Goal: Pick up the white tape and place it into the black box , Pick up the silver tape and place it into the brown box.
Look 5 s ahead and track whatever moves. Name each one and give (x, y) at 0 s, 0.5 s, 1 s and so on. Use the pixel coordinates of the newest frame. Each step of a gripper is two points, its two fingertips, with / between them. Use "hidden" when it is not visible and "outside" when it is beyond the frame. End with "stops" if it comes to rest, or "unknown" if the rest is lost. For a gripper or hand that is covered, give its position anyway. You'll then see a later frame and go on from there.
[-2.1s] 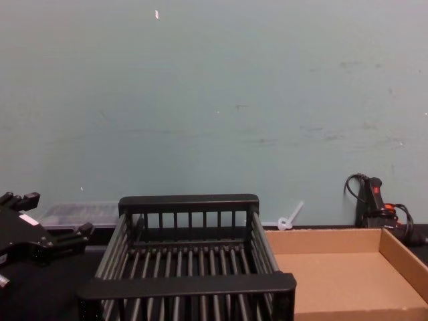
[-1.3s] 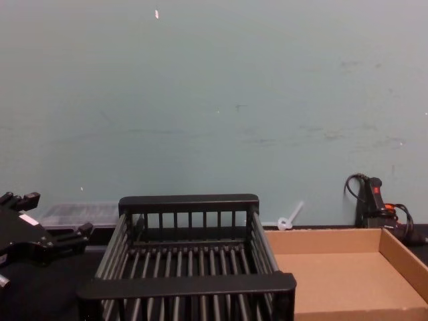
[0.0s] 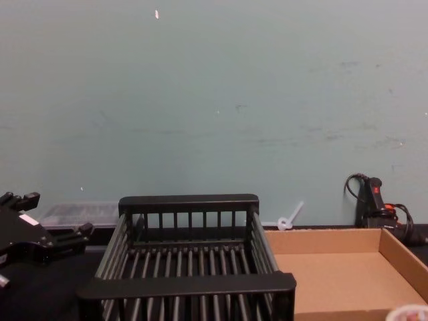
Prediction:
white tape roll: (416, 319) (409, 276) (362, 246) (312, 222) (253, 217) (225, 233) (218, 262) (216, 286) (216, 290) stops
right gripper: outside outside outside (326, 204)/(332, 198) (267, 199)/(273, 193) (238, 198)/(245, 191) (229, 200)/(239, 191) (220, 205)/(243, 188) (215, 208)/(250, 185) (219, 203)/(258, 178) (259, 198)/(300, 176)

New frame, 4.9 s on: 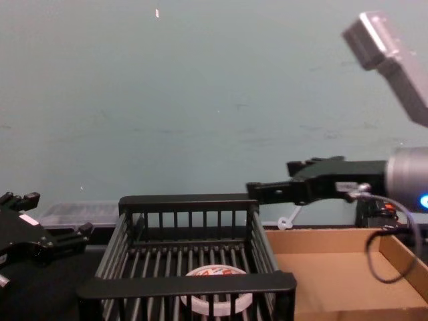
right gripper: (248, 191)/(289, 169) (304, 230)/(343, 205) (336, 298)/(371, 265) (388, 314)/(418, 295) outside outside outside outside outside outside outside

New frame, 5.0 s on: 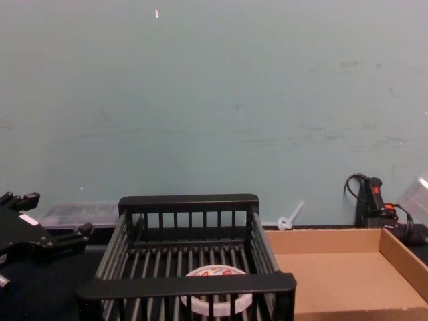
silver tape roll: hidden hidden hidden (353, 319) (368, 260) (366, 247) (365, 250) (365, 268) (365, 280) stops
right gripper: outside outside outside (352, 311)/(361, 302) (367, 245)/(375, 238) (366, 233)/(373, 228) (363, 233)/(374, 227) (358, 236)/(382, 223) (352, 239)/(395, 219) (349, 240)/(403, 217) (354, 219)/(395, 199)

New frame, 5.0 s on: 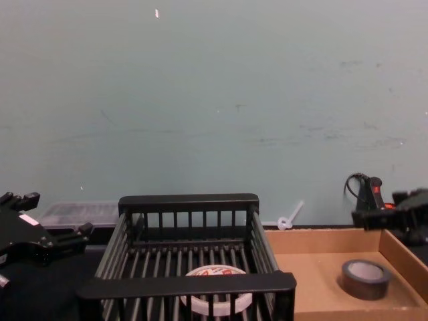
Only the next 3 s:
right gripper: (354, 219)/(395, 199) (369, 224)/(409, 203) (385, 228)/(424, 206) (388, 229)/(427, 205) stops

